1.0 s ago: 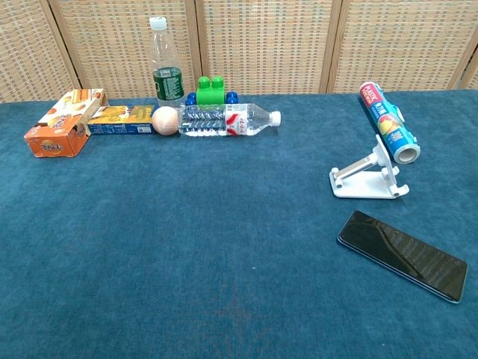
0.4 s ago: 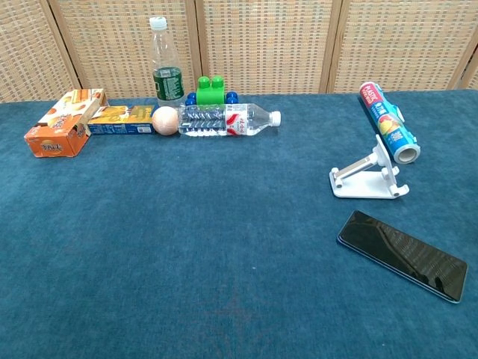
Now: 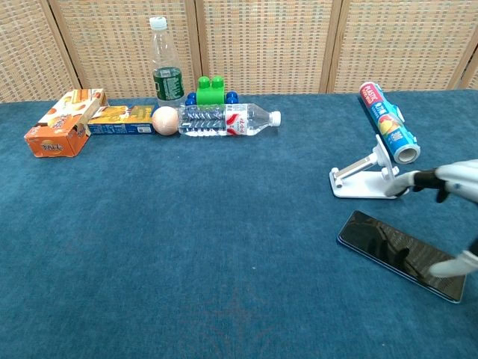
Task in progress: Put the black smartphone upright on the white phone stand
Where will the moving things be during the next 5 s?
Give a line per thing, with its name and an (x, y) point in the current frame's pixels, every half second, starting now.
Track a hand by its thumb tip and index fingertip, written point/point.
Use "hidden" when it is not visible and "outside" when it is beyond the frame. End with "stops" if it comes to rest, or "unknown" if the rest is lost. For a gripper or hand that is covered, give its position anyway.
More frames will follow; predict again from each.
black smartphone: (403, 256) (403, 256) (405, 256) (409, 255) (408, 253) (397, 226) (395, 160) (404, 94) (380, 99) (363, 110) (367, 107)
five-fingered robot hand: (432, 271)/(388, 193) (367, 268)/(350, 198) (377, 263)/(370, 197) (391, 274)/(383, 212) (388, 269)/(387, 218) (379, 243)/(376, 189) (381, 175)/(383, 123) (397, 103)/(398, 58) (375, 108)/(368, 64) (359, 117)/(347, 77) (363, 115)/(355, 73)

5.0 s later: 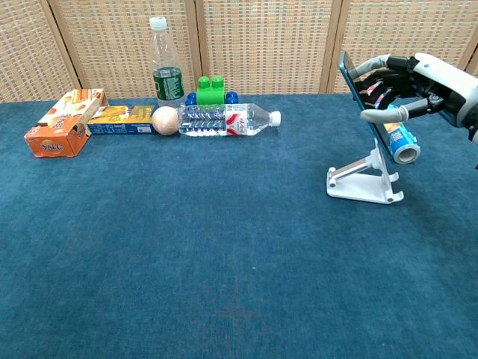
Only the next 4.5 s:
black smartphone: (367, 107) (371, 114) (374, 121) (374, 133) (373, 142) (374, 147) stops
five-fingered robot hand: (363, 115)/(355, 73) (367, 125)/(363, 81) (368, 131)/(369, 85) (367, 142)/(369, 99) (367, 153)/(367, 107) (368, 161)/(368, 112) (373, 165)/(374, 99) (395, 152)/(395, 69) (462, 125)/(458, 24) outside

